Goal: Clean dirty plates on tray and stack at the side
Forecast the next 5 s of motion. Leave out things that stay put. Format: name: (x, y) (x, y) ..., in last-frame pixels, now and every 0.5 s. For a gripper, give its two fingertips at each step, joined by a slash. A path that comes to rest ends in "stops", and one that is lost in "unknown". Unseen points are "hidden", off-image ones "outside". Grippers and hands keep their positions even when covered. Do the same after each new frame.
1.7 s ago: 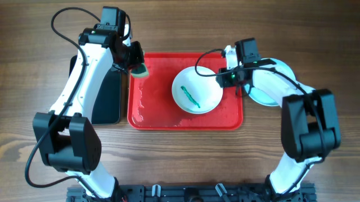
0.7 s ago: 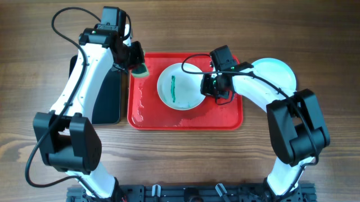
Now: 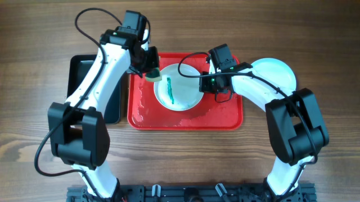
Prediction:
green sponge: (152, 74) (162, 80) (172, 86) (171, 91) (171, 89) (176, 84) (178, 80) (175, 86) (175, 89) (168, 91) (174, 89)
robot's left gripper: (153, 67)/(153, 67) (164, 76)/(164, 76) (169, 81)/(169, 81) (179, 89)/(179, 89) (165, 72)/(165, 72) (185, 86)/(185, 86) (177, 73)/(177, 73) (169, 91)/(169, 91) (179, 81)/(179, 81) (158, 87)/(158, 87) (187, 89)/(187, 89)

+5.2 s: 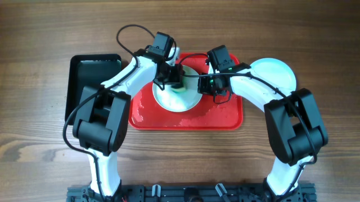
white plate: (177, 89) (177, 90) (178, 89) (188, 88) (209, 82) (216, 78) (222, 72) (227, 68) (229, 70) (262, 66) (290, 68)
green sponge: (178, 84) (163, 92) (170, 88) (153, 71) (148, 74) stops
robot's left gripper: (179, 79)/(179, 79) (163, 94)/(163, 94) (170, 78)/(170, 78) (151, 70)/(151, 70) (147, 70)/(147, 70) stops
robot's right gripper: (201, 89)/(201, 89) (201, 89)/(201, 89) (201, 90)/(201, 90) (215, 86)/(215, 86) (235, 84)/(235, 84) (237, 77)/(237, 77) (242, 73)/(242, 73) (239, 72)/(239, 72) (248, 75)/(248, 75) (284, 74)/(284, 74) (312, 86)/(312, 86)

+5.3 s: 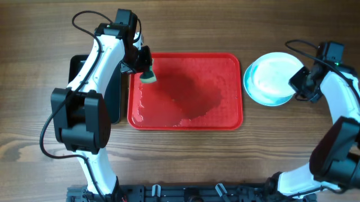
white plate: (278, 75) (268, 80) stops
green sponge: (148, 74) (148, 74) (125, 75) (118, 81) (112, 88) (109, 87) stops
robot's left gripper: (147, 70)/(147, 70) (147, 70)/(147, 70) (123, 68)/(123, 68) (103, 73)/(103, 73) (100, 85)/(113, 81) (85, 67)/(113, 58) (82, 58)/(112, 49) stops
robot's right gripper: (298, 89)/(298, 90) (281, 91)/(289, 96) (276, 78)/(291, 86) (247, 73)/(262, 78) (245, 74)/(261, 79) (247, 73)/(266, 77) (261, 79)/(293, 80) (266, 86)/(297, 88) (268, 78)/(304, 73) (253, 102)/(284, 94) (248, 107)/(278, 99)

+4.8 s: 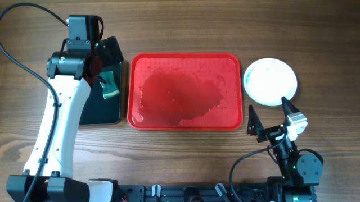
robot's left gripper: (82, 58)/(112, 49) (82, 58)/(112, 49) (82, 58)/(112, 49) (86, 57)/(116, 49) (73, 73)/(103, 62) (86, 103)/(115, 97) (88, 110)/(117, 105) stops

